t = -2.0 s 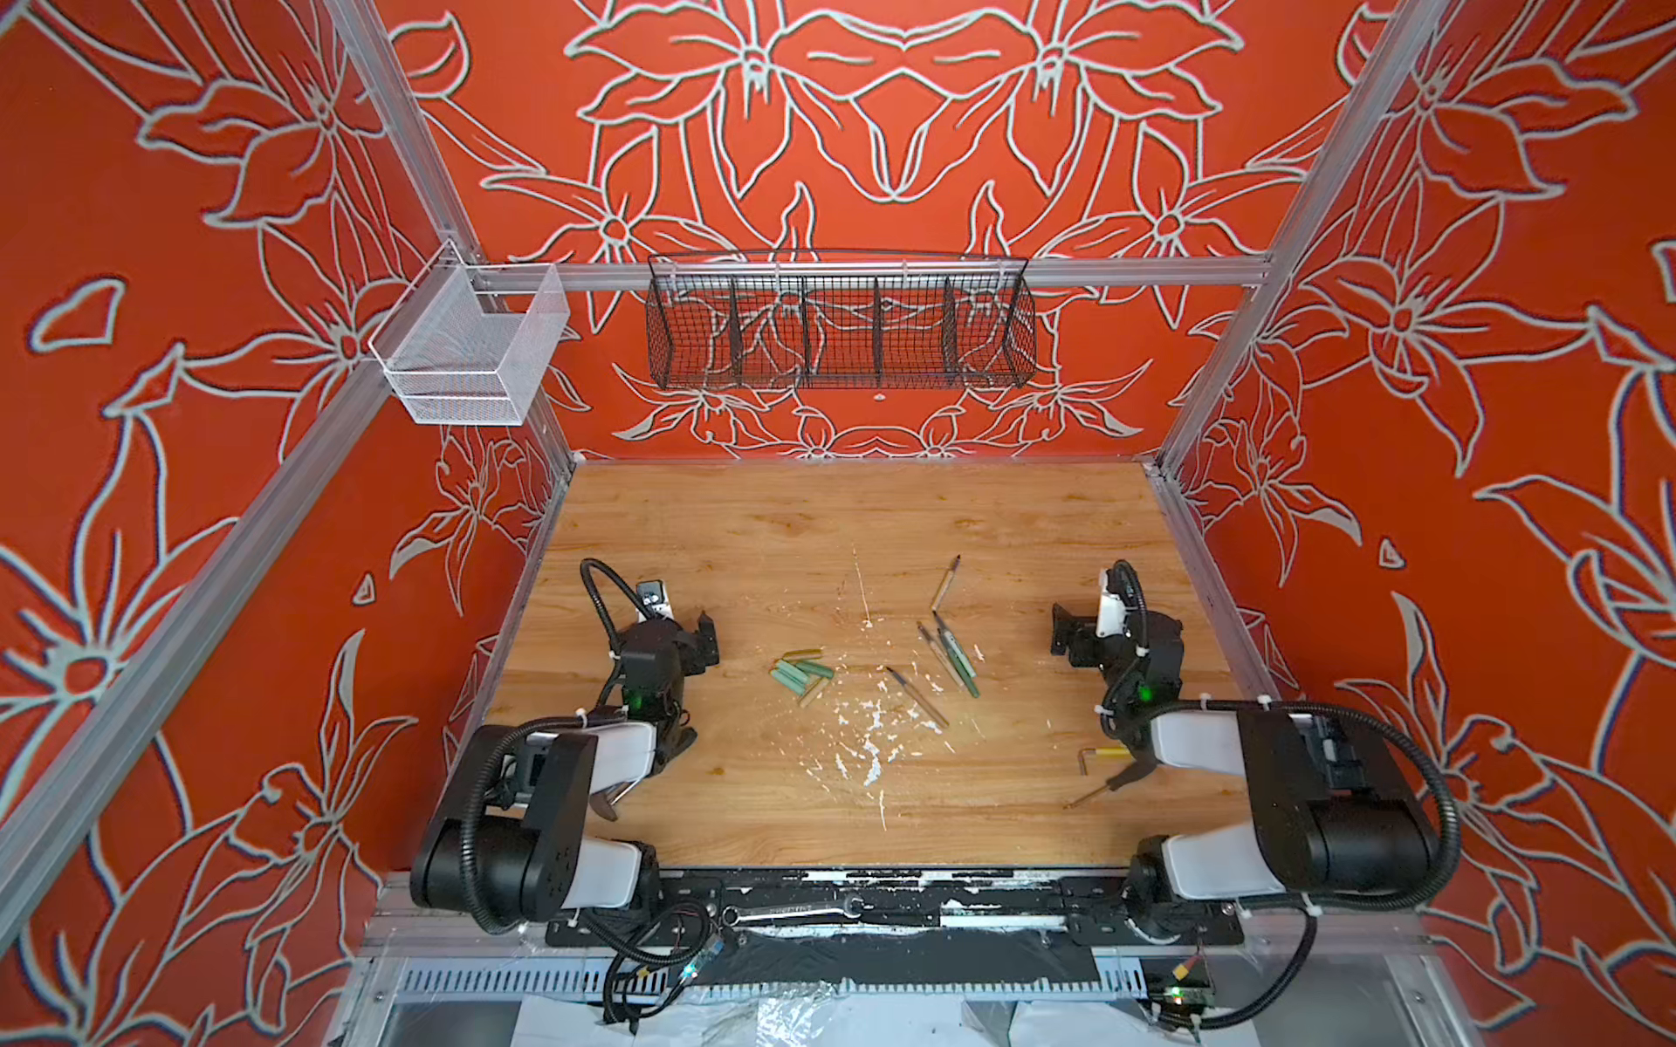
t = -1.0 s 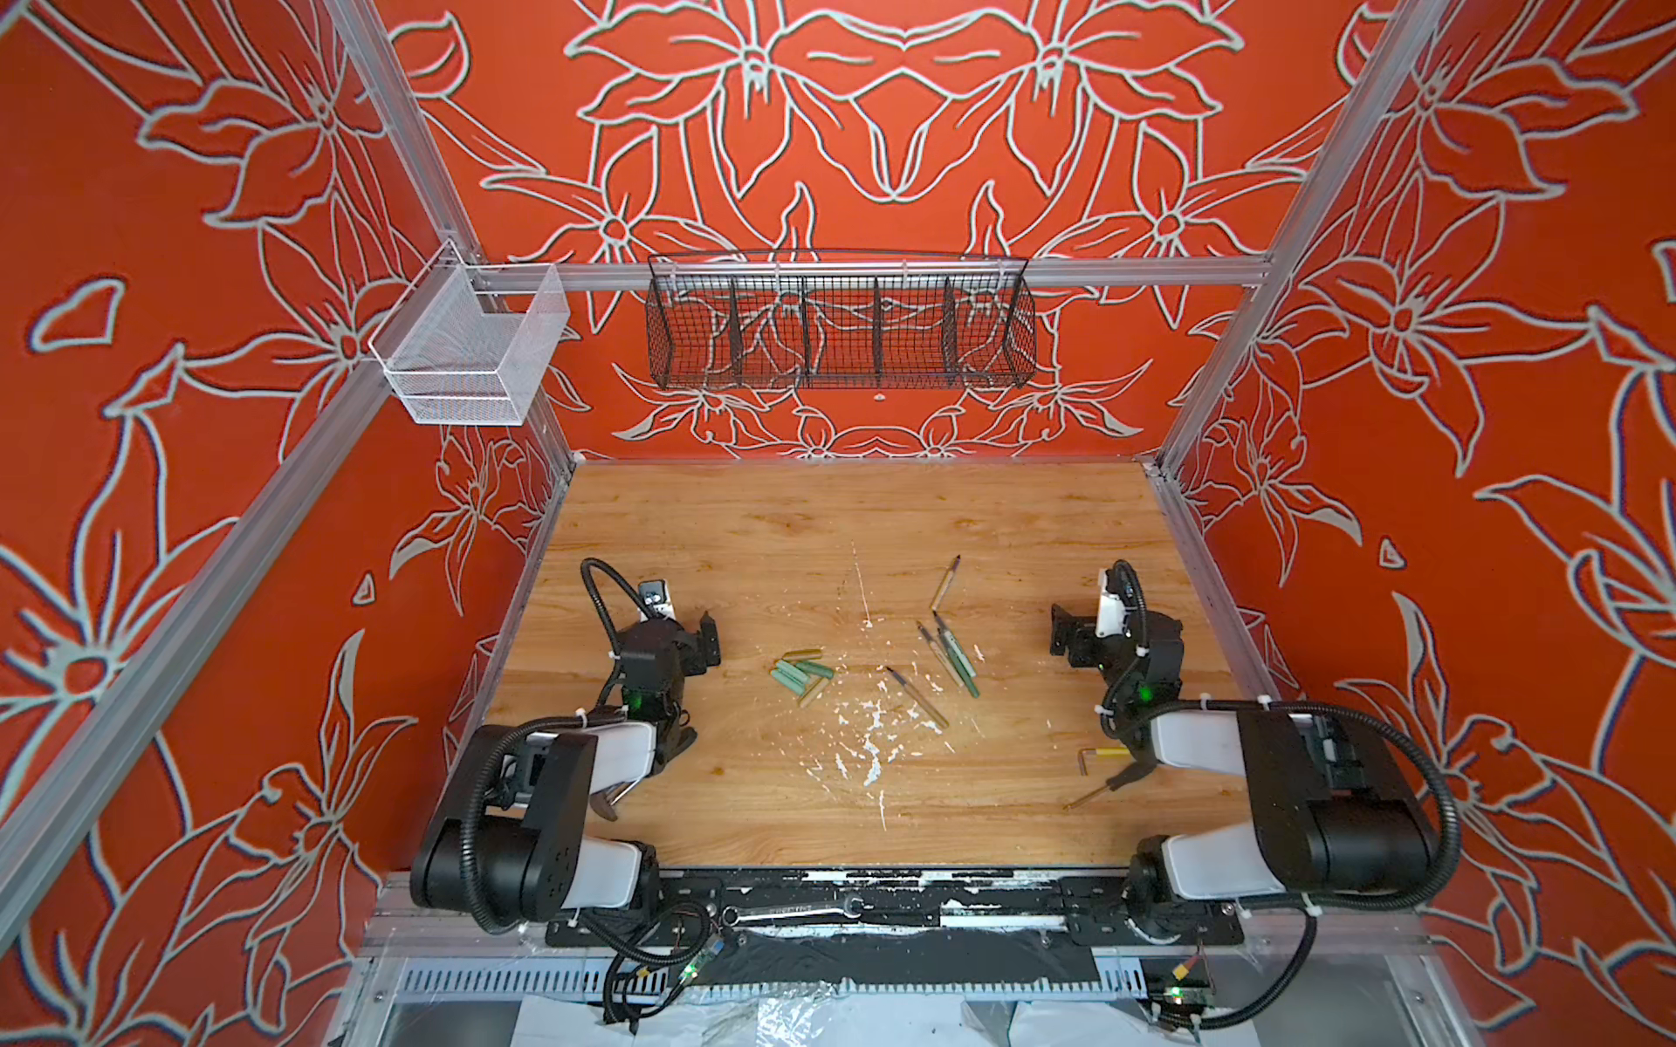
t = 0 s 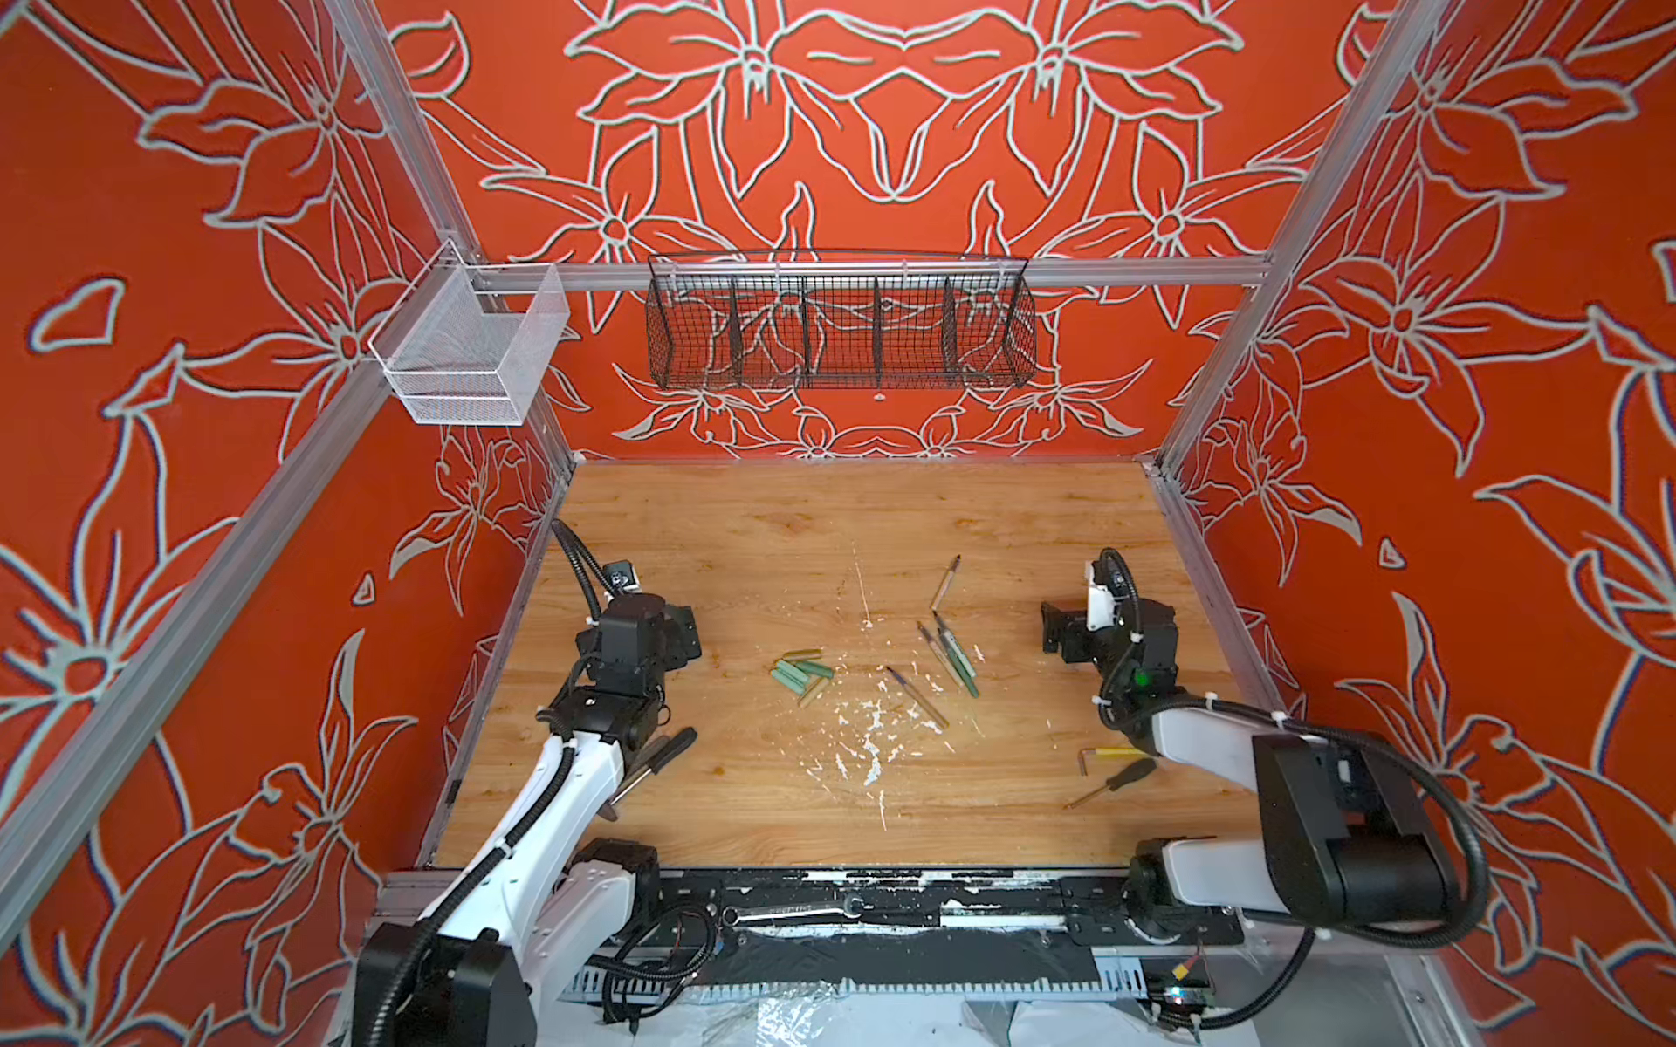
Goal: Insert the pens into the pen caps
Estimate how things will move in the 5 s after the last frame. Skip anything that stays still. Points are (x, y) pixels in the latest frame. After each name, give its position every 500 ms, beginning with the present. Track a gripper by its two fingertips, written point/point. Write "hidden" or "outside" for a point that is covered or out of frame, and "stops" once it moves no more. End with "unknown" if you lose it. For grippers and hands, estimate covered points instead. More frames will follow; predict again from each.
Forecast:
beige pen: (945, 581) (945, 581) (945, 581) (945, 581) (945, 581) (939, 578) (916, 567) (877, 532) (835, 499) (821, 519) (792, 535)
left gripper: (689, 607)/(668, 610) (722, 599)/(706, 592) (748, 621)/(736, 598) (743, 634)/(729, 610) (745, 640)/(729, 616) (756, 634)/(741, 610) (784, 608)/(769, 583) (818, 573)/(804, 553) (846, 538)/(834, 525) (832, 523)/(828, 513) (805, 542)/(802, 534)
right gripper: (1042, 605)/(1063, 610) (1010, 555)/(1029, 550) (955, 546)/(976, 536) (943, 562)/(973, 563) (940, 568)/(968, 572) (937, 565)/(956, 568) (916, 553)/(928, 556) (874, 520)/(882, 519) (830, 486)/(835, 481) (817, 496)/(823, 488) (815, 518)/(824, 506)

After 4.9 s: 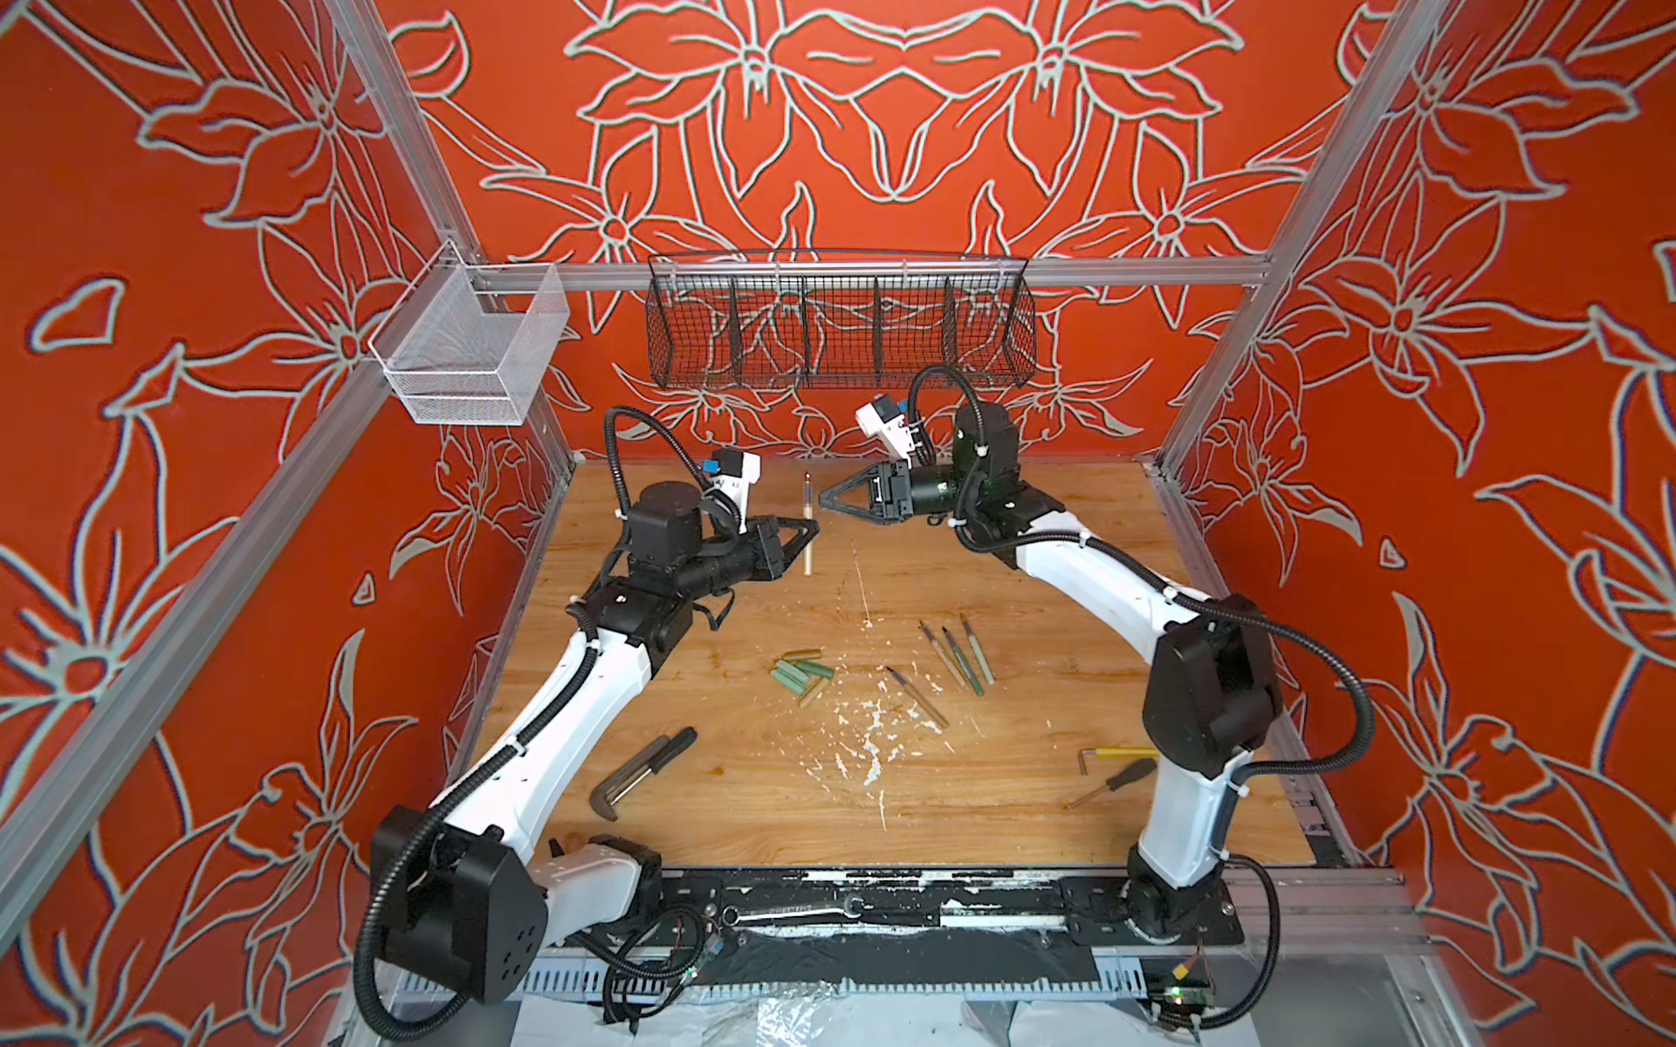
beige pen: (807, 523) (733, 579) (709, 622) (696, 653) (686, 655) (661, 649) (654, 648) (647, 647) (656, 647) (717, 655) (753, 660)
light green pen cap: (788, 681) (788, 681) (788, 681) (788, 681) (788, 681) (787, 685) (781, 690) (774, 695) (773, 693) (783, 649) (823, 610)
left gripper: (820, 531)/(817, 523) (746, 584)/(741, 577) (720, 627)/(715, 619) (706, 658)/(701, 651) (697, 659)/(691, 652) (674, 651)/(666, 644) (667, 650)/(659, 643) (660, 649)/(652, 642) (672, 650)/(664, 642) (728, 660)/(723, 652) (764, 665)/(761, 657)
right gripper: (817, 503)/(825, 492) (806, 579)/(820, 564) (793, 630)/(810, 619) (783, 669)/(801, 661) (781, 683)/(799, 675) (774, 689)/(790, 681) (770, 692)/(785, 684) (766, 695)/(780, 687) (765, 693)/(778, 685) (778, 644)/(788, 641) (815, 602)/(829, 602)

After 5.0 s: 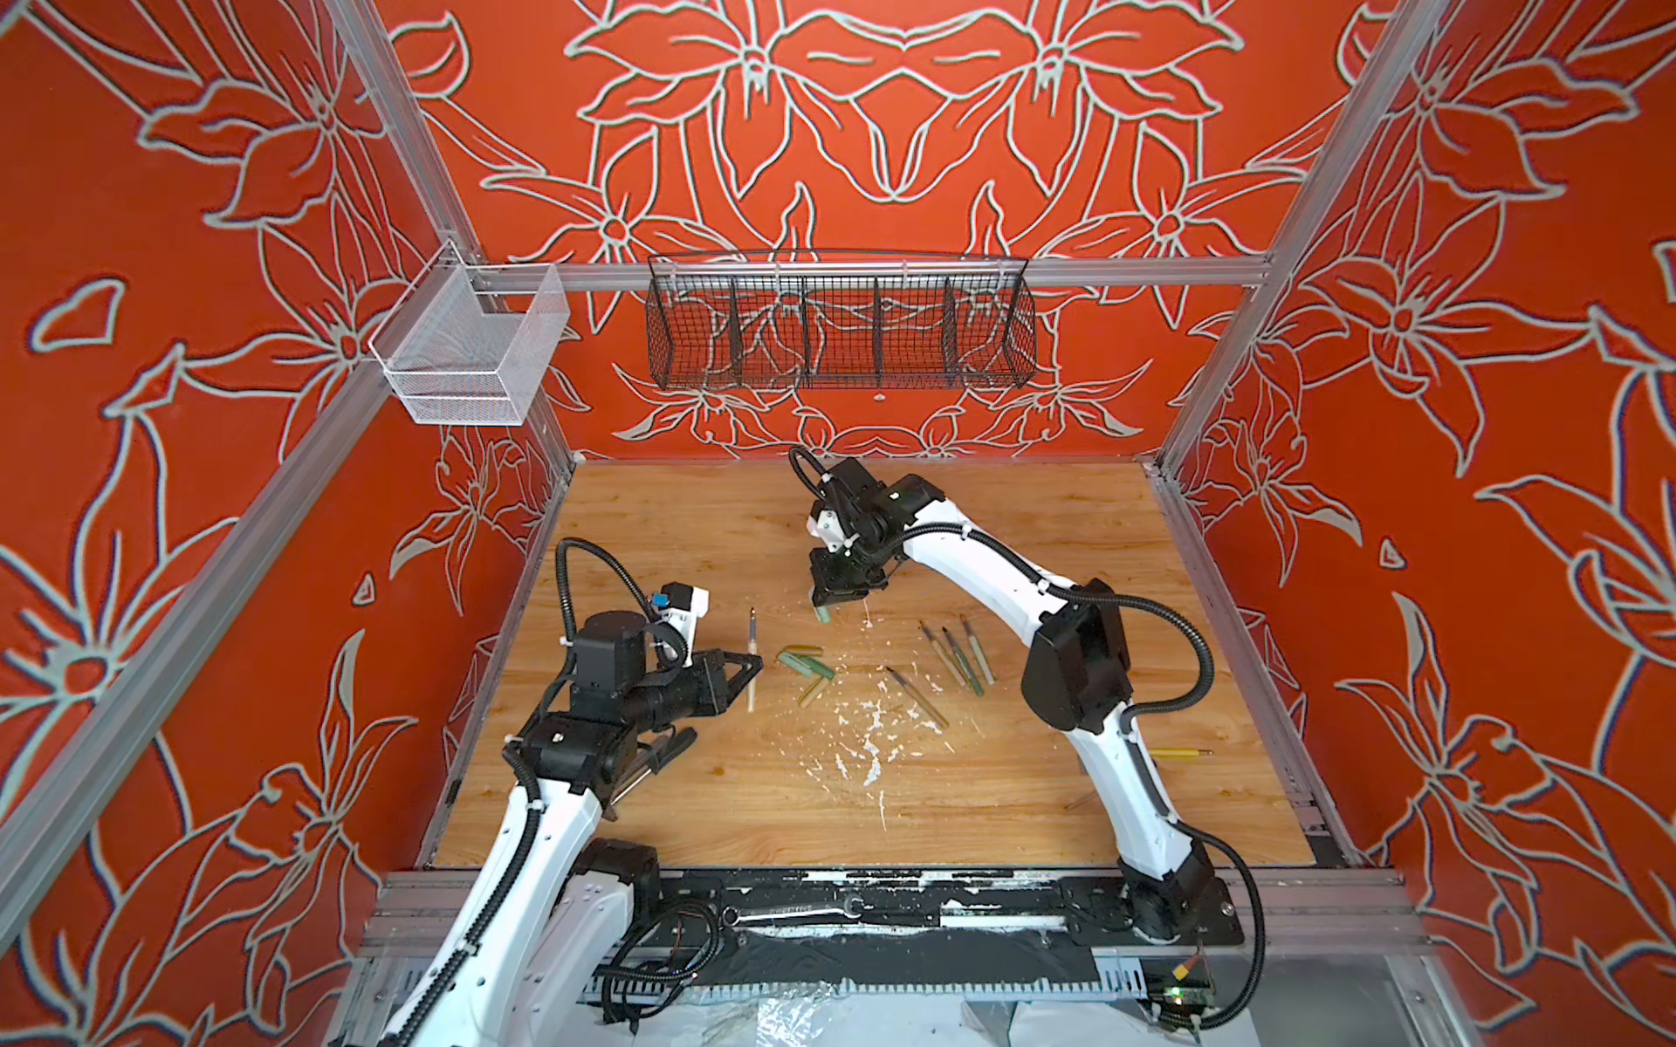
beige pen: (752, 660) (773, 663) (794, 668) (809, 686) (807, 680) (806, 677) (804, 675) stops
left gripper: (762, 665)/(759, 657) (784, 668)/(780, 660) (804, 674)/(800, 666) (820, 694)/(817, 686) (818, 684)/(815, 676) (816, 681)/(813, 673) (814, 681)/(812, 673) stops

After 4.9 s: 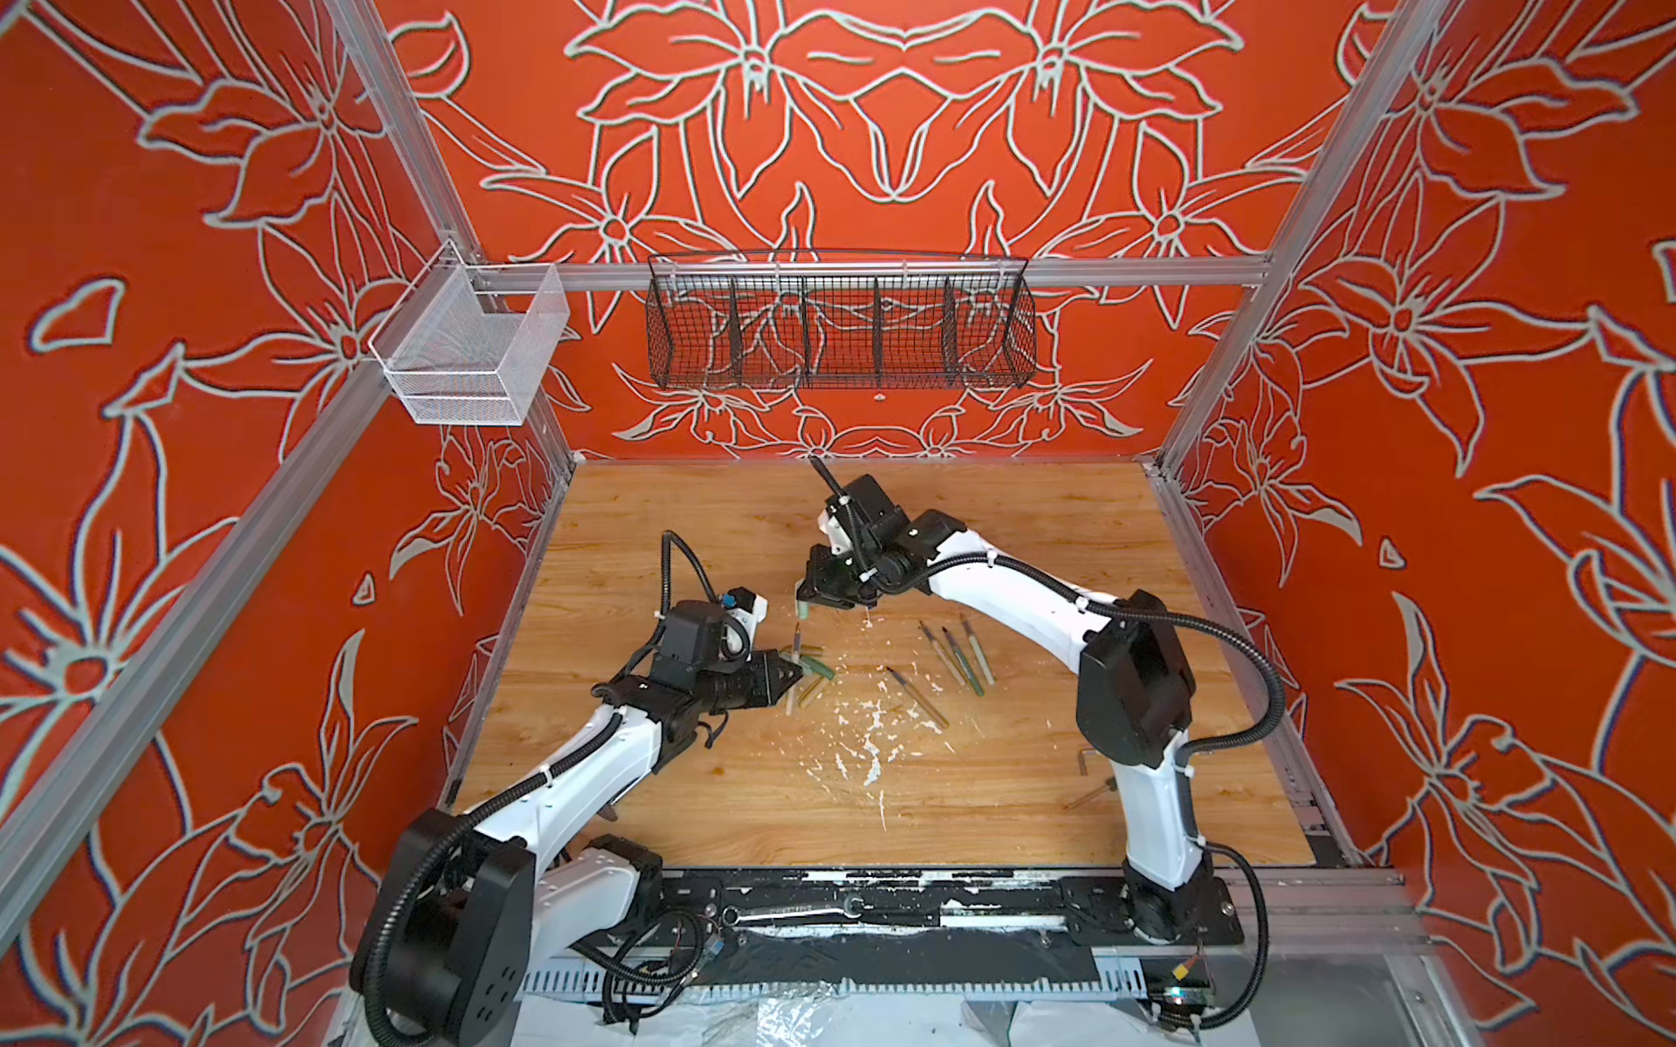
beige pen: (796, 667) (796, 662) (796, 662) (796, 662) (796, 662) (796, 660) (793, 658) (791, 659) (793, 646) (798, 617) (807, 593)
light green pen cap: (801, 605) (801, 607) (799, 607) (799, 606) (799, 605) (799, 606) (795, 609) (793, 610) (793, 592) (798, 562) (807, 538)
left gripper: (804, 673)/(801, 665) (804, 670)/(801, 662) (807, 670)/(804, 662) (807, 670)/(804, 662) (807, 670)/(804, 662) (805, 668)/(802, 660) (801, 666)/(798, 658) (799, 665)/(796, 657) (802, 649)/(800, 641) (808, 619)/(806, 612) (818, 598)/(815, 591)
right gripper: (796, 597)/(807, 597) (796, 599)/(806, 599) (793, 599)/(804, 599) (793, 598)/(804, 598) (793, 597)/(804, 597) (793, 599)/(804, 599) (788, 601)/(801, 601) (786, 602)/(799, 602) (787, 585)/(799, 585) (793, 554)/(801, 552) (802, 533)/(809, 528)

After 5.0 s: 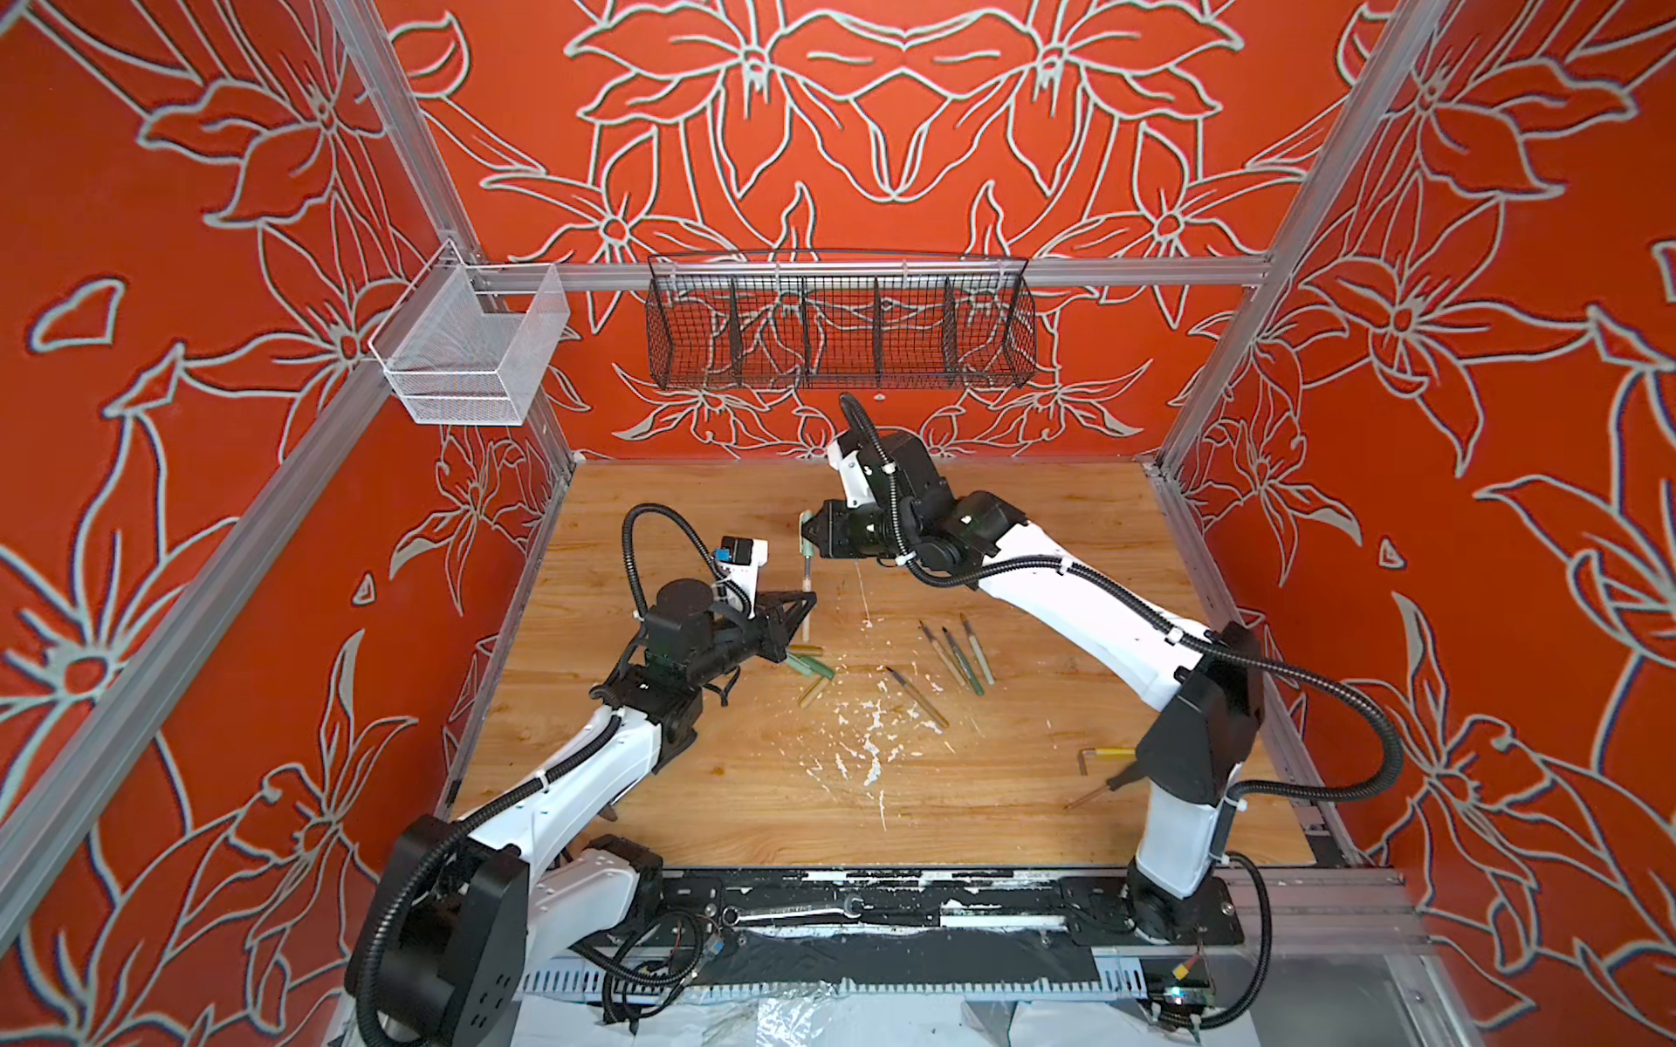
beige pen: (807, 594) (815, 577) (819, 573) (817, 548) (814, 522) (819, 567) (825, 602) (833, 605) stops
light green pen cap: (807, 539) (813, 522) (817, 520) (816, 501) (812, 484) (821, 530) (828, 563) (835, 565) (841, 565) (843, 563) (843, 551)
left gripper: (817, 599)/(814, 592) (826, 584)/(823, 576) (829, 583)/(826, 575) (827, 558)/(823, 550) (824, 530)/(819, 522) (829, 577)/(826, 569) (835, 610)/(833, 602) (843, 610)/(841, 602) stops
right gripper: (801, 534)/(809, 529) (808, 521)/(813, 513) (812, 521)/(819, 513) (821, 551)/(832, 553) (834, 577)/(847, 584) (834, 532)/(840, 522) (812, 526)/(814, 516) (807, 544)/(809, 534) (814, 539)/(817, 529) (822, 531)/(825, 523) (830, 536)/(833, 528)

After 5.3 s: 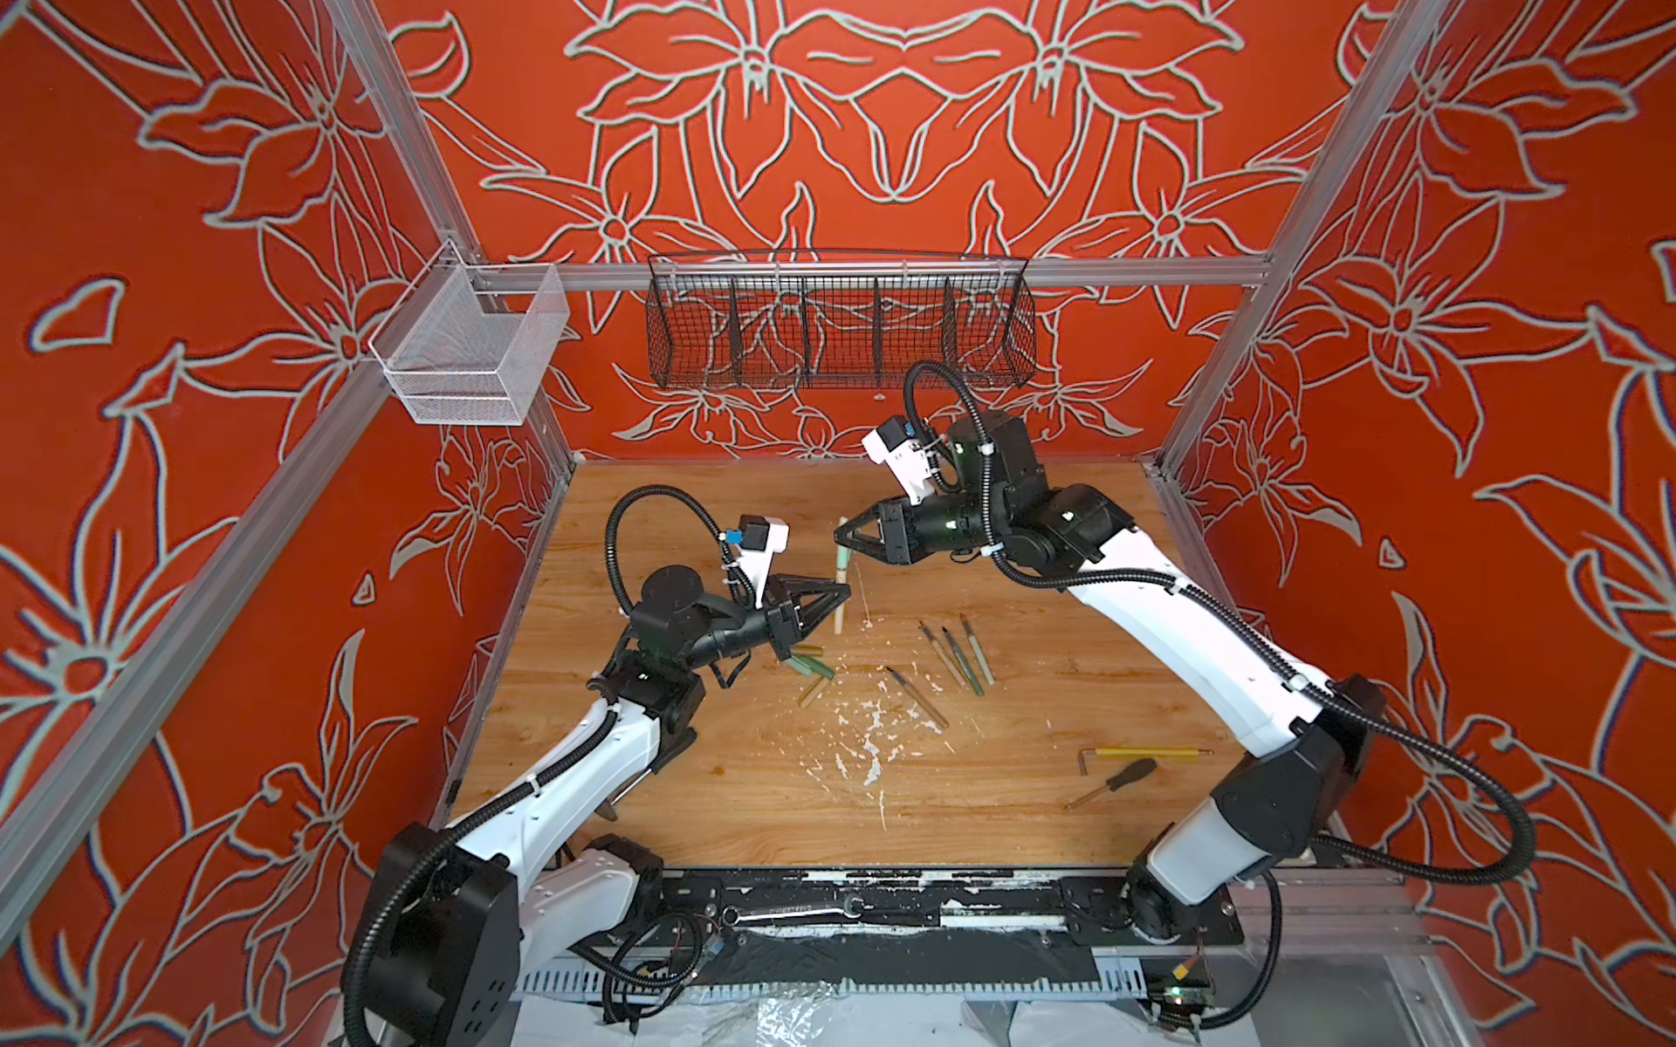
beige pen: (841, 586) (843, 584) (854, 560) (865, 560) (945, 578) (1030, 601) (1060, 619) stops
light green pen cap: (843, 544) (843, 542) (852, 521) (862, 519) (945, 541) (1031, 567) (1051, 587) stops
left gripper: (851, 592)/(848, 584) (854, 589)/(851, 581) (863, 564)/(855, 551) (851, 539)/(839, 526) (845, 551)/(829, 535) (835, 579)/(818, 560) (809, 635)/(795, 610) (806, 651)/(793, 622) (811, 645)/(797, 615) (816, 636)/(801, 605) (820, 631)/(804, 599)
right gripper: (835, 539)/(838, 531) (835, 539)/(838, 531) (842, 521)/(847, 513) (854, 519)/(859, 511) (939, 537)/(948, 533) (1025, 559)/(1039, 559) (1041, 580)/(1059, 577) (1049, 575)/(1070, 573) (1019, 598)/(1041, 595) (979, 628)/(1002, 626) (956, 647)/(979, 644)

